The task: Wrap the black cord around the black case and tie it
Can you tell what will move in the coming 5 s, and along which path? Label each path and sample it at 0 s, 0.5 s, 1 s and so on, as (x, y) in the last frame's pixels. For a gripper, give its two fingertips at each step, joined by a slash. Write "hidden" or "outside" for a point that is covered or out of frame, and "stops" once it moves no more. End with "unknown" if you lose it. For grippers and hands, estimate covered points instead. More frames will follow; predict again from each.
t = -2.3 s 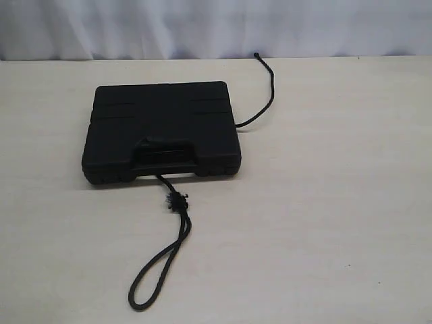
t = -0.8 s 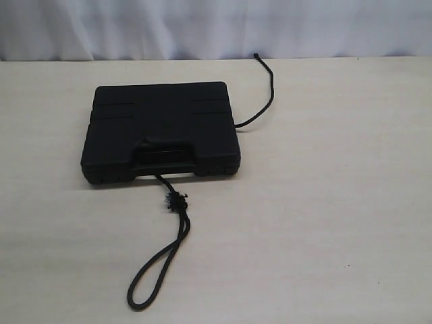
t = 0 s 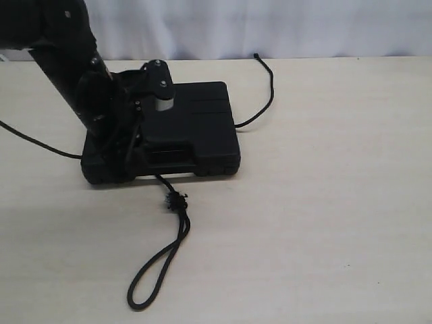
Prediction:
black plastic case: (161, 132) (161, 131) (161, 125) (158, 115) (155, 112) (154, 111) (154, 111) (158, 104) (170, 89) (175, 83) (177, 84)
robot's left gripper: (142, 165)/(143, 171) (157, 157)/(157, 184) (172, 159)/(172, 174) (165, 116)/(163, 130) (151, 110)/(147, 125) (145, 102)/(139, 117) (146, 102)/(140, 116) (146, 101)/(140, 116) (161, 70)/(153, 110) (95, 33)/(99, 83) (85, 112)/(75, 156)
robot's right gripper: outside outside outside outside (428, 22)/outside (252, 146)/(280, 83) (221, 154)/(240, 98) (198, 136)/(214, 85) (190, 126)/(201, 93) (209, 94)/(229, 61) (196, 115)/(221, 91)

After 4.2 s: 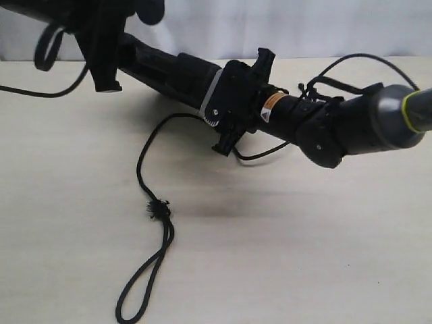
black plastic case: (174, 82) (176, 83) (178, 84) (179, 84) (179, 84) (179, 84) (179, 84) (181, 84) (184, 84) (179, 92) (171, 101)
black cord with knotted loop: (182, 189) (182, 190) (181, 191) (181, 192) (180, 193) (181, 191) (181, 172) (159, 119) (163, 111) (175, 112) (188, 113)
robot's left gripper: (140, 11)/(145, 62) (69, 61)/(72, 108) (105, 129)/(86, 171) (143, 179)/(114, 210) (167, 206)/(135, 233) (161, 217)/(146, 227) (136, 187)/(132, 194) (36, 105)/(42, 113) (51, 105)/(57, 110) (61, 107)/(68, 111) (77, 105)/(84, 108)
robot's right gripper: (201, 107)/(216, 75) (198, 103)/(221, 74) (196, 115)/(221, 92) (197, 116)/(223, 94) (198, 119)/(223, 96) (198, 120)/(223, 97) (198, 120)/(223, 97) (198, 119)/(224, 98) (198, 119)/(226, 100) (184, 122)/(211, 103) (186, 142)/(211, 113)

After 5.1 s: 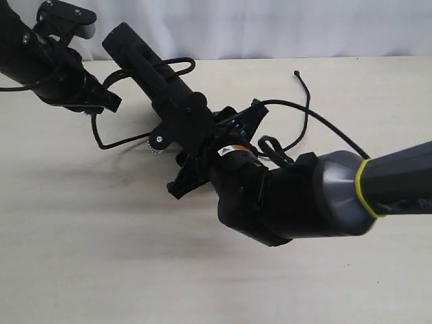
black plastic case: (170, 103) (172, 108) (173, 112) (174, 114) (175, 115) (178, 120) (181, 128) (178, 148) stops
black cord with knotted loop: (190, 113) (193, 115) (196, 116) (198, 116) (199, 116) (201, 118) (204, 120) (204, 125) stops
robot's left gripper: (92, 106)/(99, 109) (117, 103)/(123, 106) (120, 110)/(125, 112) (119, 109)/(125, 111) (119, 109)/(125, 111) (119, 108)/(125, 111) (107, 115)/(119, 130) (113, 94)/(123, 116) (150, 79)/(158, 103) (175, 84)/(177, 89) (178, 90)/(181, 98)
robot's right gripper: (186, 145)/(213, 117) (186, 146)/(215, 122) (186, 162)/(239, 127) (176, 103)/(240, 69) (218, 66)/(262, 69) (178, 77)/(212, 87) (188, 75)/(191, 77) (189, 58)/(192, 60) stops

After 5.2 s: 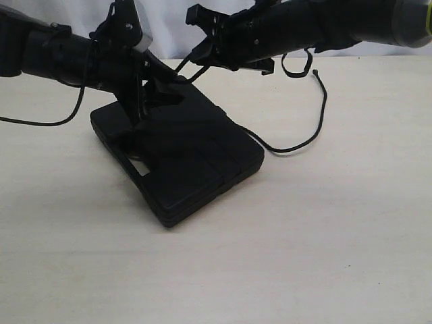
black cord with knotted loop: (204, 125) (206, 125) (208, 126) (209, 126) (211, 124) (211, 125) (210, 126) (209, 126) (209, 126) (210, 131) (209, 136)
robot's left gripper: (175, 78)/(183, 100) (203, 80)/(210, 101) (208, 106)/(208, 108) (189, 112)/(189, 116) (184, 112)/(185, 125) (184, 118)/(184, 120) (186, 117)/(186, 119) (186, 120)/(187, 121) (188, 119)/(188, 120) (190, 127)/(190, 128) (194, 127)/(194, 129)
robot's right gripper: (192, 57)/(194, 59) (193, 58)/(195, 59) (215, 62)/(218, 63) (217, 64)/(220, 65) (224, 58)/(227, 59) (282, 35)/(315, 43) (321, 87)/(348, 85) (315, 95)/(330, 97) (325, 95)/(328, 95) (305, 77)/(307, 77) (286, 131)/(288, 129)

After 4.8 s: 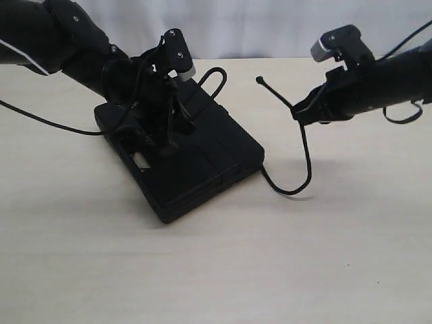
black cord with knotted loop: (211, 137) (206, 135) (201, 134) (194, 131) (190, 128) (190, 128) (190, 128) (191, 129) (194, 130) (200, 128) (200, 130)
robot's left gripper: (193, 128)/(193, 130) (189, 122)/(190, 123) (190, 127)/(191, 128) (193, 130)/(193, 131) (186, 113)/(192, 131) (145, 64)/(158, 81) (152, 63)/(164, 63) (175, 74)/(187, 75) (184, 64)/(184, 64) (190, 37)/(190, 37) (189, 39)/(189, 39)
robot's right gripper: (293, 113)/(295, 112) (275, 131)/(277, 130) (243, 117)/(245, 116) (203, 122)/(205, 120) (197, 109)/(198, 108) (196, 107)/(198, 105) (196, 107)/(198, 105) (196, 107)/(198, 105) (215, 113)/(237, 98) (195, 101)/(218, 77) (202, 106)/(217, 91)

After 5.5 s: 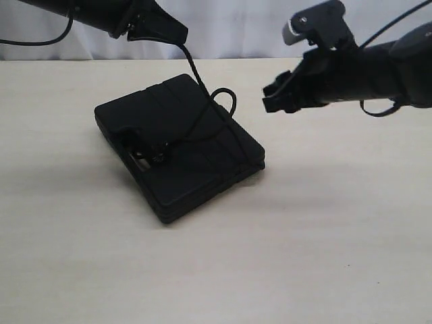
black cord with knotted loop: (200, 129) (200, 131) (202, 134) (201, 131) (202, 132) (206, 120) (207, 119) (208, 117) stops
robot's left gripper: (188, 38)/(188, 37) (186, 40)/(186, 40) (185, 40)/(186, 40) (185, 40)/(185, 40) (184, 42)/(184, 42) outside outside outside (98, 35)/(124, 42) (99, 149)/(126, 151) (102, 154)/(130, 146)
robot's right gripper: (260, 94)/(284, 82) (256, 172)/(258, 170) (261, 191)/(262, 189) (261, 168)/(263, 166) (265, 121)/(267, 119) (235, 68)/(245, 60) (212, 86)/(232, 68) (212, 73)/(215, 71) (236, 17)/(239, 16) (239, 8)/(242, 6) (238, 8)/(241, 7)

